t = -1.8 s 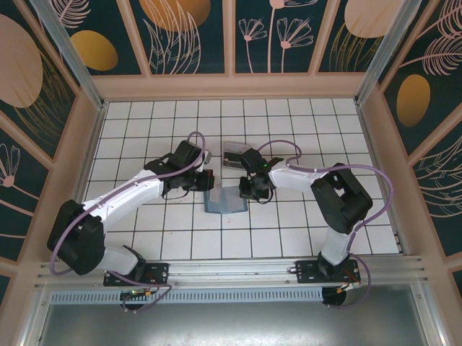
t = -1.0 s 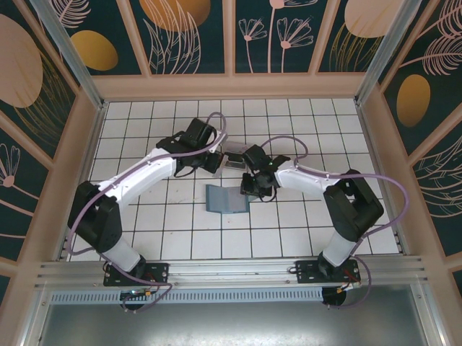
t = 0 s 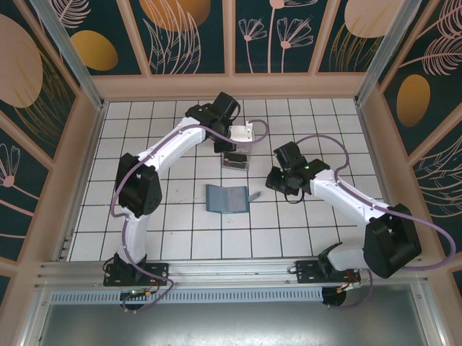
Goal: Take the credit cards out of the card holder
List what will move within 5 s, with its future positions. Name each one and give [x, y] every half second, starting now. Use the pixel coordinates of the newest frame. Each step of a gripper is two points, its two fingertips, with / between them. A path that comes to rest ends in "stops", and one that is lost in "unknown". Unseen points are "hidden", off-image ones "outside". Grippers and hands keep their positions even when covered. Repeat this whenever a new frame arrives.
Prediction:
robot's left gripper: [233, 144]/[233, 145] [236, 139]/[236, 139] [238, 142]/[238, 143] [238, 148]/[238, 149] [240, 142]/[239, 147] [241, 140]/[241, 146] [230, 125]/[234, 130] [217, 137]/[223, 138] [224, 162]/[231, 162] [235, 195]/[239, 195] [241, 198]/[244, 198]
robot's right gripper: [271, 183]/[277, 186] [275, 183]/[282, 186] [277, 185]/[283, 187] [277, 187]/[284, 189] [279, 186]/[286, 189] [277, 186]/[284, 189] [273, 185]/[280, 188] [262, 188]/[268, 190] [254, 191]/[260, 192] [255, 192]/[256, 192] [254, 194]/[254, 194]

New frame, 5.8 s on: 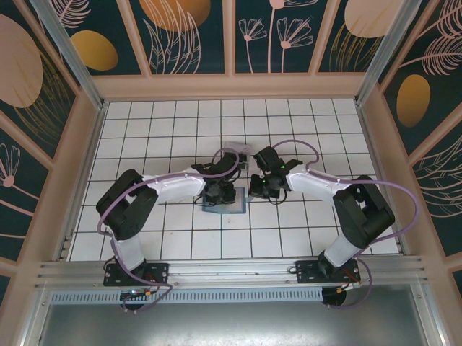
blue card holder: [224, 200] [220, 200] [221, 200] [220, 200] [220, 200] [220, 200] [220, 200] [220, 200] [217, 200] [211, 200] [210, 200]
pink patterned credit card: [233, 200] [229, 199] [229, 199] [229, 199] [229, 200] [230, 200] [230, 200] [230, 201] [226, 202] [220, 203] [219, 202]
robot's left gripper: [225, 200]/[230, 200] [210, 200]/[215, 200] [199, 194]/[205, 195] [224, 194]/[228, 194] [237, 201]/[239, 200] [236, 201]/[239, 201] [230, 201]/[236, 200] [225, 202]/[232, 202] [218, 200]/[226, 202] [208, 198]/[217, 200] [202, 191]/[212, 194]
robot's right gripper: [254, 194]/[254, 194] [252, 193]/[252, 193] [248, 191]/[248, 191] [243, 190]/[244, 190] [251, 191]/[259, 192] [253, 189]/[261, 191] [256, 189]/[264, 191] [258, 190]/[266, 192] [261, 190]/[268, 192] [260, 189]/[267, 192] [256, 189]/[264, 191]

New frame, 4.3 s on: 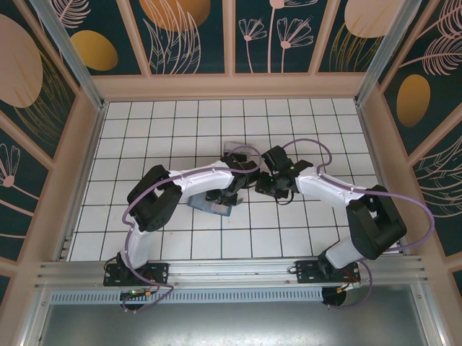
robot's left gripper: [211, 198]/[220, 201] [204, 194]/[213, 197] [193, 190]/[203, 192] [186, 193]/[196, 195] [187, 194]/[195, 196] [194, 203]/[202, 203] [206, 186]/[213, 186] [220, 195]/[225, 194] [218, 200]/[222, 199] stops
robot's right gripper: [260, 189]/[268, 192] [259, 189]/[267, 192] [244, 192]/[253, 195] [234, 199]/[241, 201] [241, 199]/[241, 199] [247, 189]/[249, 190] [248, 189]/[254, 190] [244, 184]/[250, 186] [233, 189]/[239, 191] [235, 193]/[239, 194] [238, 194]/[238, 194]

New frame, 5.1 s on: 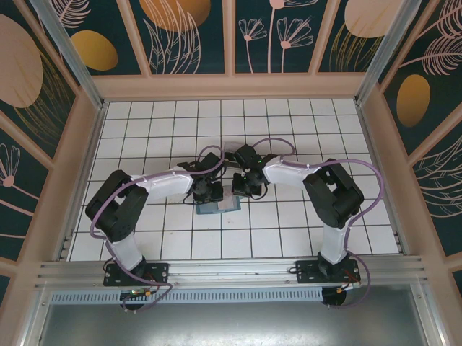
pink patterned credit card: [225, 197] [224, 197] [224, 197] [224, 197] [224, 197] [224, 197] [224, 197] [223, 197] [223, 197] [219, 197] [215, 196]
robot's right gripper: [238, 194]/[238, 194] [238, 194]/[238, 194] [237, 194]/[238, 194] [227, 191]/[234, 192] stops

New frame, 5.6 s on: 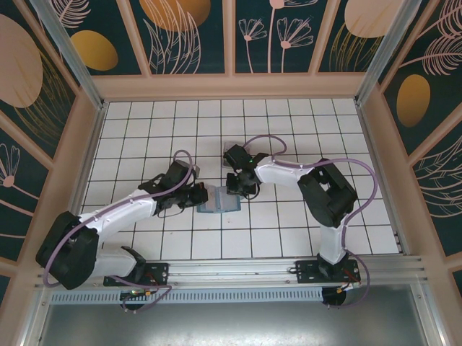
pink patterned credit card: [209, 195] hidden hidden hidden hidden hidden [234, 152] stops
robot's left gripper: [206, 197]/[206, 197] [209, 177]/[209, 177] [219, 163]/[220, 163] [225, 148]/[225, 148] [233, 144]/[232, 144] [236, 144]/[236, 144] [234, 149]/[234, 149] [230, 151]/[230, 152] [232, 144]/[231, 150] [231, 136]/[233, 143] [214, 121]/[222, 127]
robot's right gripper: [232, 192]/[236, 193] [237, 182]/[242, 182] [259, 171]/[264, 172] [269, 172]/[274, 173] [275, 177]/[280, 178] [278, 181]/[283, 182] [280, 181]/[285, 182] [279, 180]/[284, 182] [279, 180]/[284, 182] [273, 180]/[278, 182] [256, 185]/[261, 186]

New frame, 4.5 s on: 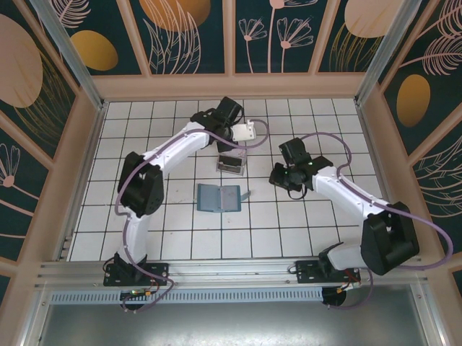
robot's left gripper: [231, 136]/[233, 144] [214, 121]/[222, 127] [208, 139]/[214, 140] [220, 178]/[226, 177] [228, 195]/[232, 194] [234, 201]/[237, 200] [230, 201]/[235, 200] [225, 201]/[232, 200] [220, 200]/[230, 201] [214, 198]/[224, 200] [209, 197]/[220, 199]
robot's right gripper: [274, 180]/[279, 182] [256, 185]/[261, 186] [247, 191]/[253, 192] [245, 190]/[251, 191] [247, 192]/[247, 192] stops

